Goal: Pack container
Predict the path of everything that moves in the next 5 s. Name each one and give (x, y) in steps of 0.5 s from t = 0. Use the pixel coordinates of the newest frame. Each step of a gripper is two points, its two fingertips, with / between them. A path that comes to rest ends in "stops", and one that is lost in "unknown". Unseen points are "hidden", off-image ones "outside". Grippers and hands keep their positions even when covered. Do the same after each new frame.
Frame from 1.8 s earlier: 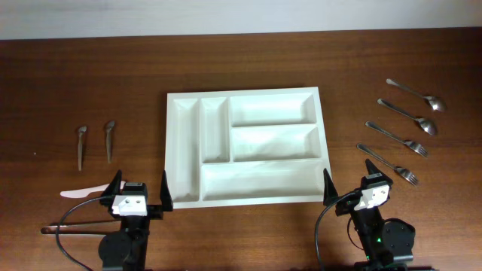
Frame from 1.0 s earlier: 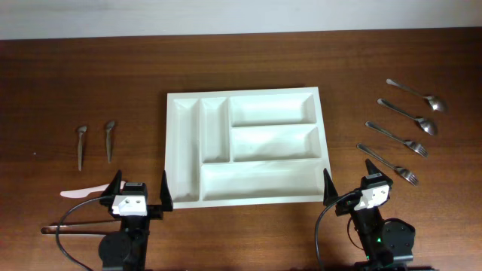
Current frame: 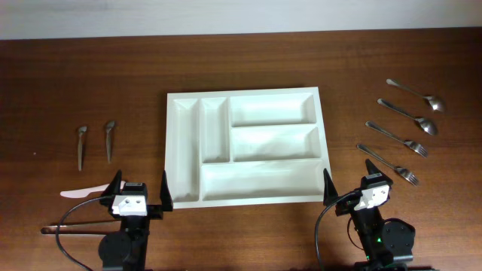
robot's right gripper: (326, 170)/(365, 161) (330, 165)/(371, 156) (358, 155)/(407, 150) (339, 110)/(380, 108) (409, 97)/(428, 133) (401, 136)/(406, 170) (408, 136)/(410, 170) (403, 147)/(399, 178) (401, 148)/(393, 177) (398, 151)/(386, 178) (397, 151)/(386, 179)

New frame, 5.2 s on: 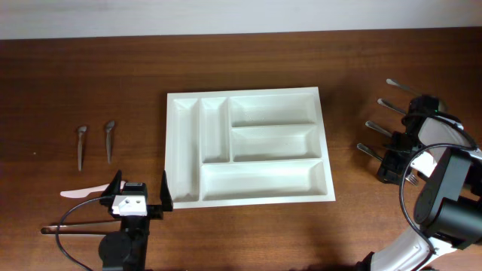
metal fork: (388, 164) (388, 164) (388, 164) (389, 159) (380, 148) (348, 141) (316, 135) (291, 134) (277, 142) stops
robot's right gripper: (395, 154)/(385, 182) (394, 156)/(386, 180) (391, 165)/(389, 171) (390, 166)/(390, 167) (395, 134)/(395, 134) (333, 115)/(333, 115) (308, 127)/(308, 127) (285, 133)/(286, 136) (289, 127)/(292, 140) (357, 101)/(364, 134) (401, 108)/(400, 141)

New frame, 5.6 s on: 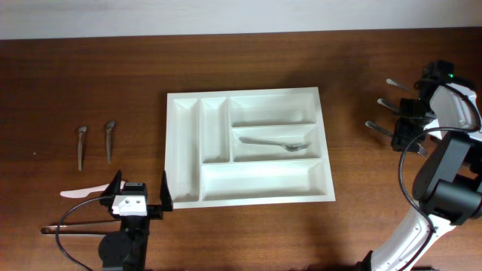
metal fork: (397, 139) (397, 139) (397, 139) (397, 139) (395, 142) (384, 144) (342, 143) (299, 141) (273, 142) stops
robot's right gripper: (404, 120)/(397, 150) (406, 125)/(399, 153) (401, 131)/(396, 158) (401, 134)/(397, 155) (398, 143)/(397, 147) (398, 143)/(398, 143) (359, 123)/(359, 123) (295, 130)/(296, 132) (286, 124)/(290, 135) (346, 67)/(353, 102) (420, 63)/(420, 99)

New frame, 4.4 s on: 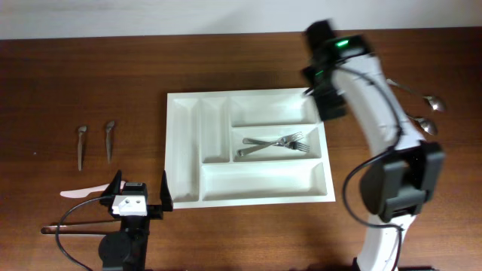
robot's right gripper: (320, 80)/(330, 113) (416, 64)/(415, 100) (422, 76)/(428, 109) (422, 86)/(422, 118) (409, 98)/(408, 126) (405, 105)/(404, 132) (410, 108)/(409, 135) (411, 110)/(409, 136) (409, 115)/(405, 139) (409, 115)/(405, 137) (408, 120)/(407, 126)

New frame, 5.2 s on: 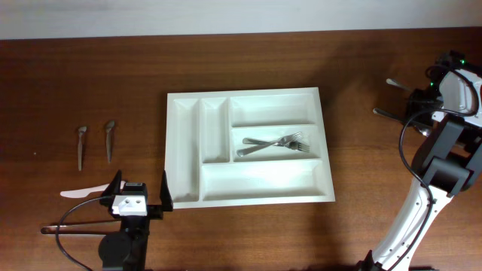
large metal spoon: (405, 122) (394, 115) (372, 101) (334, 91) (287, 100) (280, 112) (275, 120) stops
robot's right gripper: (408, 122)/(407, 125) (403, 122)/(403, 122) (372, 94)/(372, 94) (324, 90)/(324, 90) (285, 98)/(286, 100) (283, 105)/(285, 110) (287, 93)/(292, 111) (390, 60)/(396, 91) (428, 75)/(428, 75) (452, 53)/(452, 53) (446, 54)/(446, 54)

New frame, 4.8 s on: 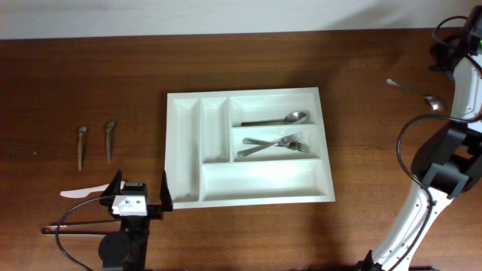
large metal spoon: (416, 95) (416, 95) (416, 95) (416, 95) (416, 95) (416, 95) (416, 96) (414, 103) (415, 112) stops
robot's right gripper: (445, 58)/(445, 58) (438, 64)/(438, 64) (432, 72)/(432, 72) (425, 76)/(426, 76) (423, 78)/(423, 78) (418, 85)/(418, 85) (416, 88)/(416, 88) (412, 103)/(412, 103) (409, 114)/(409, 114) (415, 76)/(443, 96) (423, 60)/(445, 89)

